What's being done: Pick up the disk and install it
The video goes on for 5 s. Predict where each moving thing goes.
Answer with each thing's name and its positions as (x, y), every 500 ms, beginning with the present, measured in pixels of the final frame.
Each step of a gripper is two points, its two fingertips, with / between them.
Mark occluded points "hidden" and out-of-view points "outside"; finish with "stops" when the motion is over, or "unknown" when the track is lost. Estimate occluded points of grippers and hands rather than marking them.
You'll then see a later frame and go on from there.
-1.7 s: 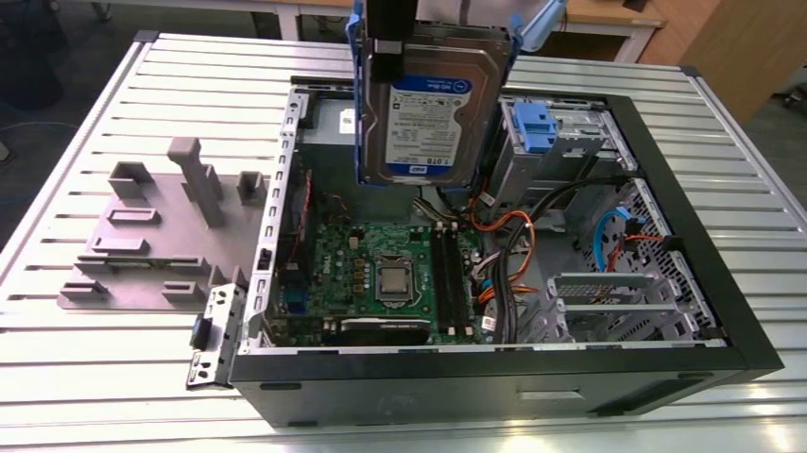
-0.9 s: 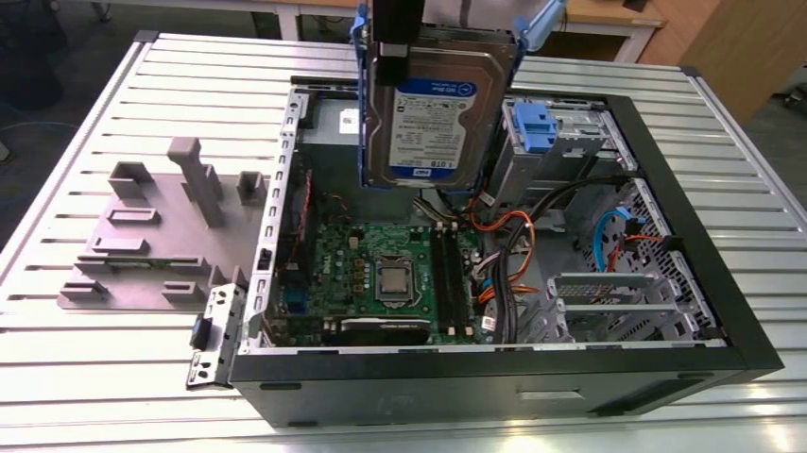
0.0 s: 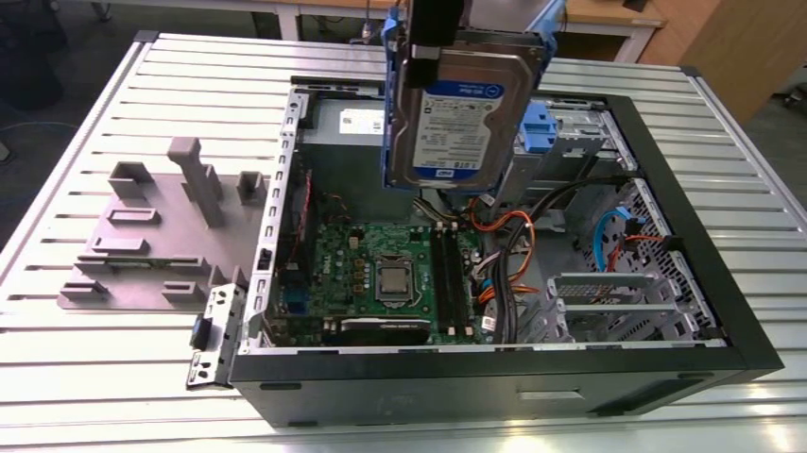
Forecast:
hard disk in blue caddy: (462, 106) (472, 106) (482, 107) (492, 108) (497, 110) (499, 112) (501, 115) (502, 117) (504, 120) stops
gripper: (419, 64)/(421, 84) (434, 65)/(436, 85) (448, 66)/(451, 86) (453, 66)/(457, 86) (455, 67)/(459, 87) (457, 69)/(460, 90) (459, 72)/(462, 92) (461, 74)/(464, 95) (462, 77)/(466, 97) (464, 79)/(468, 100) (465, 82)/(469, 103)

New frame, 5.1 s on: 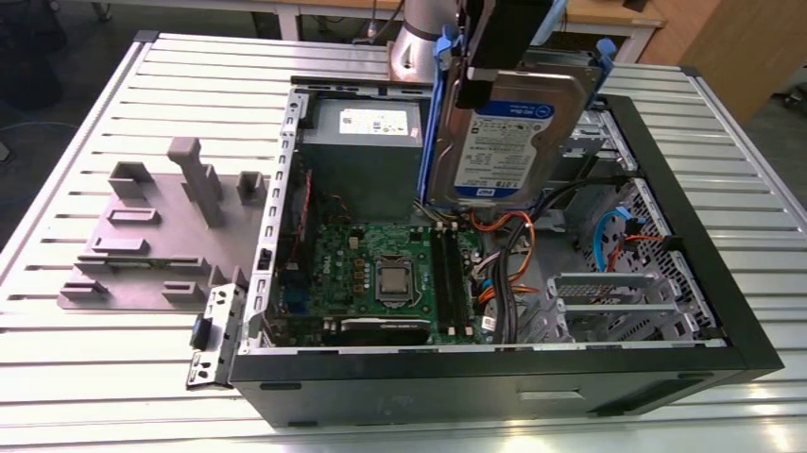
hard disk in blue caddy: (507, 126) (508, 128) (510, 130) (510, 132) (512, 136) (514, 141) (516, 147) (518, 153) (520, 159) (522, 164) (525, 169)
gripper: (466, 83)/(470, 104) (466, 84)/(470, 106) (466, 84)/(470, 106) (467, 86)/(471, 108) (468, 90)/(472, 113) (469, 96)/(473, 118) (470, 101)/(475, 125) (471, 107)/(476, 132) (473, 114)/(478, 139) (475, 116)/(479, 142) (477, 122)/(482, 148)

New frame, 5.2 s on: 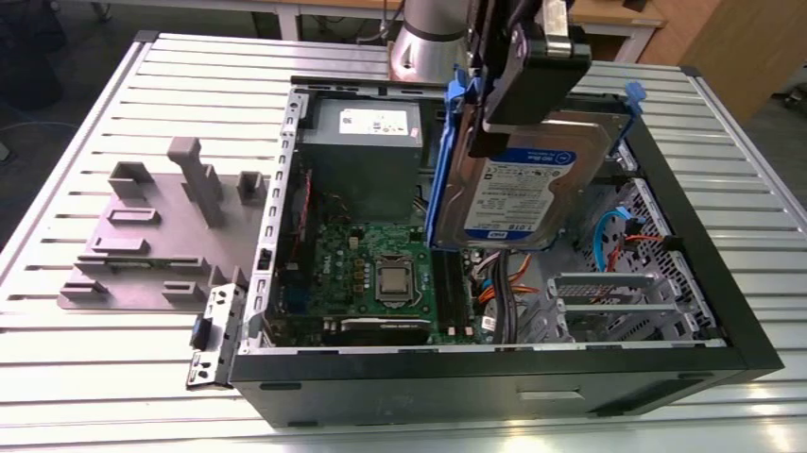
hard disk in blue caddy: (526, 171) (536, 173) (547, 174) (557, 175) (566, 177) (570, 181) (573, 183) (574, 185) (576, 187) (577, 189) (584, 191)
gripper: (479, 124)/(484, 151) (489, 126)/(495, 153) (501, 127)/(508, 154) (513, 129)/(520, 156) (520, 131)/(528, 158) (524, 134)/(532, 162) (524, 135)/(532, 162) (524, 135)/(532, 162) (526, 138)/(534, 166) (529, 142)/(538, 171) (534, 144)/(544, 173)

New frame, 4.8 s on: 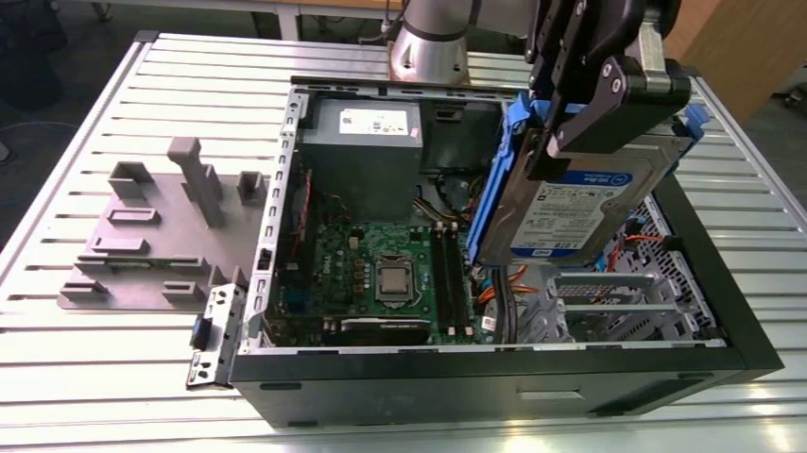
hard disk in blue caddy: (580, 190) (590, 192) (598, 195) (604, 199) (611, 203) (618, 207) (622, 209) (628, 210) (633, 211) (637, 212) (643, 213)
gripper: (531, 143)/(540, 172) (543, 146)/(552, 174) (553, 148)/(563, 176) (557, 154)/(568, 183) (564, 160)/(575, 189) (570, 163)/(581, 193) (576, 166)/(589, 196) (584, 168)/(596, 198) (588, 169)/(601, 199) (592, 170)/(605, 200) (600, 171)/(614, 201)

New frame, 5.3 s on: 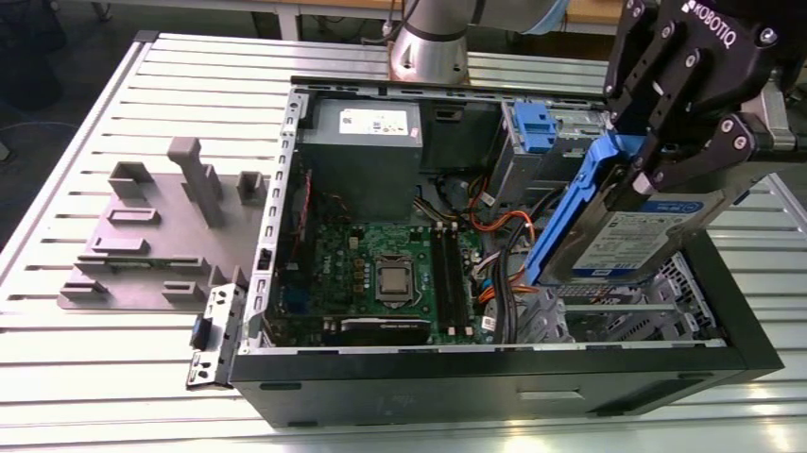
hard disk in blue caddy: (647, 214) (656, 215) (664, 217) (673, 218) (679, 219) (682, 221) (683, 225) (684, 226) stops
gripper: (606, 172)/(620, 202) (613, 175)/(628, 204) (624, 176)/(639, 206) (633, 177)/(649, 207) (641, 179)/(657, 208) (645, 182)/(661, 212) (645, 185)/(661, 215) (645, 187)/(661, 217) stops

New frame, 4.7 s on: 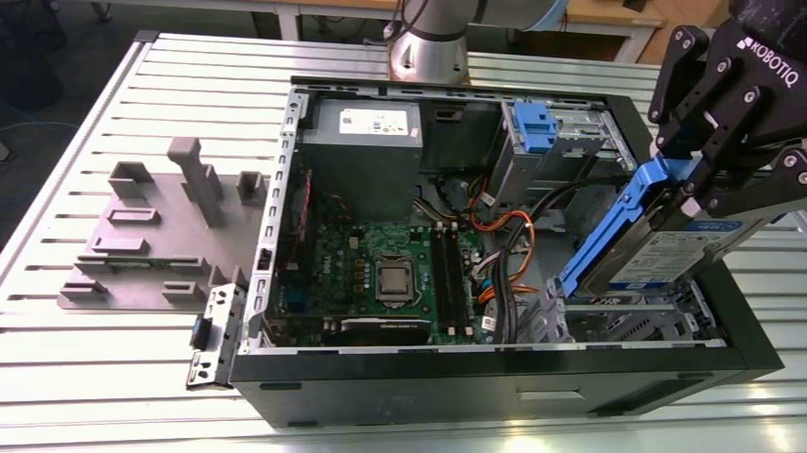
hard disk in blue caddy: (686, 230) (684, 232) (682, 234) (681, 235) (680, 236) (678, 237) (677, 238) (676, 239) (674, 241) (671, 244) (669, 246)
gripper: (648, 192)/(664, 222) (646, 194)/(662, 224) (645, 196)/(660, 225) (643, 198)/(659, 227) (642, 199)/(657, 229) (641, 201)/(656, 231) (640, 203)/(655, 233) (639, 205)/(654, 234) (638, 206)/(653, 235) (636, 209)/(651, 238) (634, 212)/(648, 242)

